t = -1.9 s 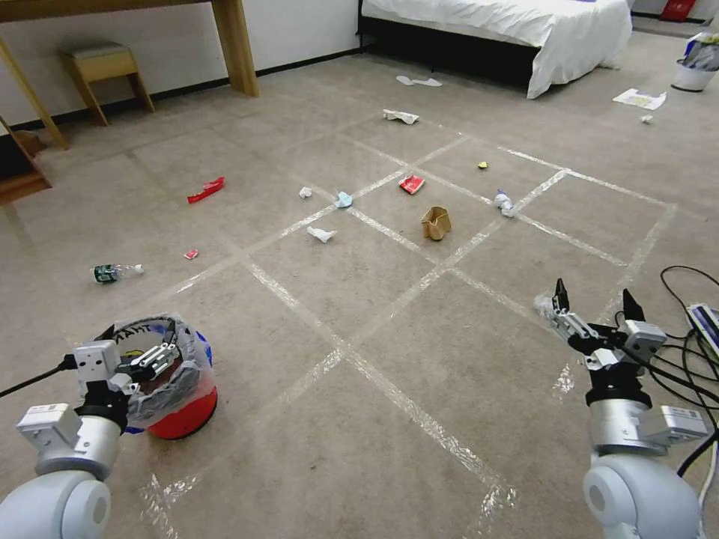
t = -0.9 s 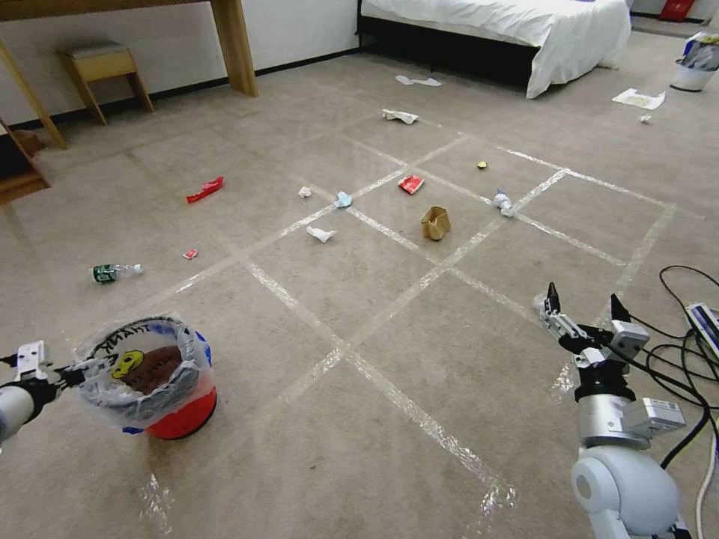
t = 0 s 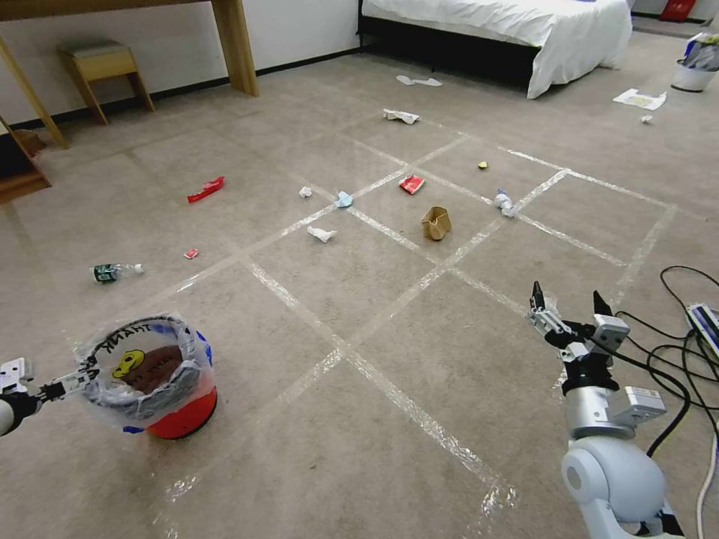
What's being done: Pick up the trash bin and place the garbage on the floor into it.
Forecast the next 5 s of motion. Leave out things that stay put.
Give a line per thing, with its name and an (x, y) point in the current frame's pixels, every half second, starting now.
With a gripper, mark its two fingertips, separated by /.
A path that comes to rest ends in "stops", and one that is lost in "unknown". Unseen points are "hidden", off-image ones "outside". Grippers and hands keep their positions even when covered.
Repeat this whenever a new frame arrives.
red trash bin with plastic liner: (149, 376) (149, 376) (150, 376) (150, 376) (151, 379) (141, 370) (152, 351) (182, 355) (190, 360) stops
robot's left gripper: (52, 388)/(99, 371) (63, 387)/(107, 369) (74, 391)/(114, 372) (90, 385)/(115, 374) (105, 379)/(108, 378) (92, 366)/(92, 365) (100, 353)/(100, 353) (138, 351)/(138, 351) (145, 356)/(145, 356) (142, 362)/(142, 362) (140, 363)/(141, 363)
robot's right gripper: (598, 295)/(539, 284) (601, 295)/(542, 284) (609, 293)/(548, 282) (611, 291)/(550, 279) (610, 289)/(550, 277) (609, 285)/(549, 273) (587, 285)/(531, 273) (615, 286)/(555, 272) (624, 281)/(561, 267) (624, 274)/(560, 264) (619, 273)/(556, 263)

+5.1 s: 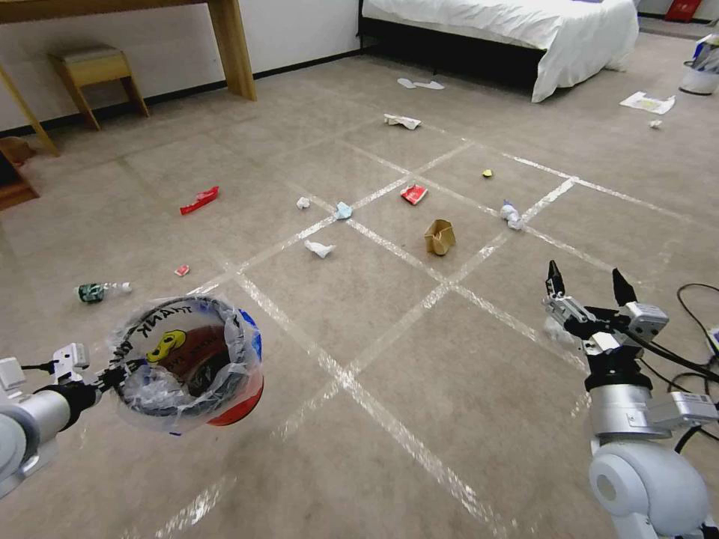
brown paper bag: (440, 237) (448, 260) (455, 283) (465, 314) (472, 341) (473, 345) (473, 345) (474, 351) (476, 358) stops
robot's right gripper: (618, 273)/(555, 264) (617, 272)/(554, 263) (615, 272)/(552, 263) (615, 272)/(552, 262) (615, 272)/(553, 262) (612, 275)/(550, 264) (611, 273)/(550, 262) (606, 271)/(546, 261) (604, 272)/(545, 261) (600, 274)/(542, 262) (563, 321)/(516, 302)

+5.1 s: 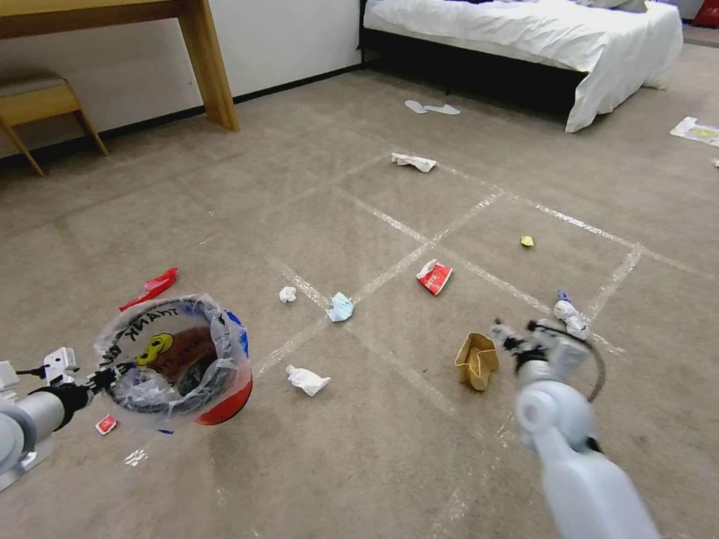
red trash bin with plastic liner: (174, 363) (175, 367) (175, 371) (176, 373) (179, 375) (179, 377) (180, 378) stops
brown paper bag: (476, 362) (477, 362) (477, 362) (477, 361) (477, 361) (477, 360) (478, 358) (481, 355) (492, 355) (514, 360) (515, 362)
robot's left gripper: (130, 366)/(130, 366) (128, 371)/(128, 371) (129, 375)/(130, 375) (132, 377)/(132, 377) (135, 378)/(135, 378) (136, 379)/(136, 379) (135, 382)/(135, 381) (139, 385)/(139, 385) stops
robot's right gripper: (542, 338)/(500, 318) (502, 385)/(467, 365) (511, 390)/(475, 370) (509, 389)/(473, 370) (509, 394)/(473, 376) (499, 389)/(467, 375) (493, 383)/(475, 375) (497, 379)/(474, 370) (489, 376)/(480, 372) (486, 372)/(483, 371) (538, 345)/(510, 341)

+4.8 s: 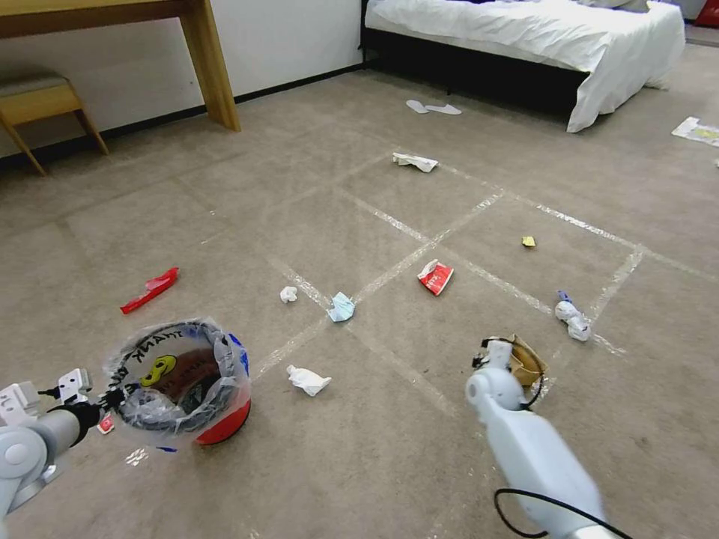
brown paper bag: (519, 362) (511, 363) (511, 363) (511, 363) (511, 363) (511, 363) (510, 363) (509, 364) (507, 365) (504, 366) (500, 348)
robot's right gripper: (500, 358)/(484, 353) (558, 343)/(518, 339) (530, 353)/(492, 349) (525, 347)/(488, 344) (517, 349)/(480, 347) (517, 350)/(481, 348) (514, 354)/(479, 351) (510, 358)/(480, 355) (496, 362)/(483, 361) (488, 362)/(487, 362) (493, 349)/(492, 349)

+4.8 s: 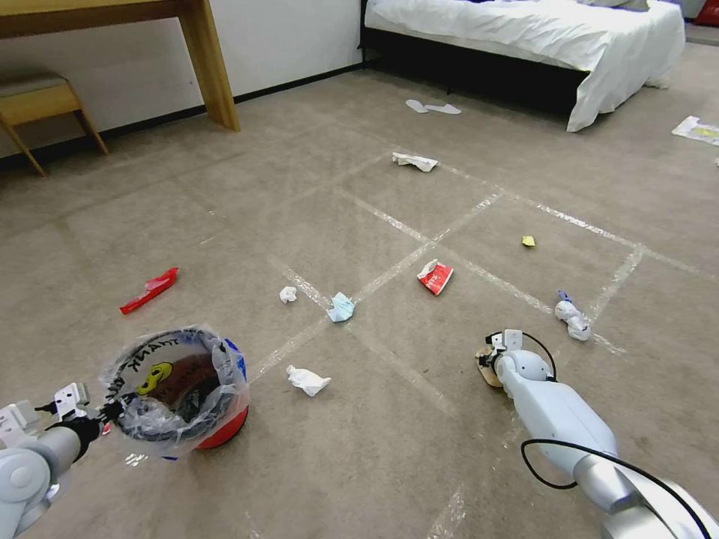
red trash bin with plastic liner: (176, 391) (180, 385) (187, 378) (200, 367) (208, 360) (208, 357) stops
brown paper bag: (500, 364) (500, 317) (472, 255) (380, 213) (269, 243) (202, 285) (186, 308) (191, 317) (195, 333) (203, 345) (207, 344)
robot's left gripper: (132, 396)/(132, 396) (133, 395)/(133, 395) (139, 384)/(139, 384) (157, 369)/(157, 369) (162, 360)/(163, 360) (163, 357)/(163, 357) (166, 358)/(167, 358) stops
robot's right gripper: (489, 355)/(488, 355) (506, 327)/(506, 327) (468, 243)/(468, 243) (380, 183)/(380, 183) (252, 228)/(252, 228) (183, 281)/(183, 281) (171, 308)/(170, 308) (173, 315)/(173, 315) (178, 335)/(178, 335) (184, 347)/(184, 347) (198, 347)/(198, 348)

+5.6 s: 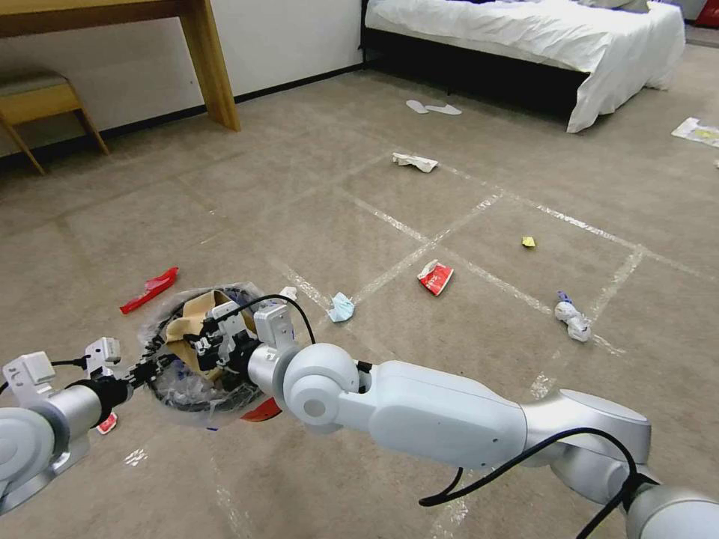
red trash bin with plastic liner: (213, 355) (214, 356) (215, 357) (217, 359) (218, 360) (217, 359) (216, 358) (208, 358) (198, 357) (186, 357) (175, 358)
brown paper bag: (207, 336) (209, 345) (210, 354) (212, 354) (211, 351) (215, 358) (222, 360) (217, 360) (210, 359) (200, 359) (190, 360)
robot's left gripper: (173, 358)/(173, 358) (172, 358)/(172, 358) (172, 357)/(172, 357) (173, 359)/(173, 359) (174, 361)/(174, 361) (174, 360)/(174, 360) (172, 360)/(172, 360) (171, 361)/(171, 360) (168, 360)/(168, 360) (141, 360)/(141, 360) (125, 366)/(125, 366)
robot's right gripper: (190, 335)/(190, 335) (188, 336)/(188, 336) (197, 341)/(178, 350) (203, 339)/(167, 356) (204, 330)/(169, 346) (219, 341)/(187, 357) (226, 346)/(198, 361) (228, 331)/(200, 346) (205, 269)/(163, 278) (381, 150)/(337, 140) (561, 154)/(513, 143)

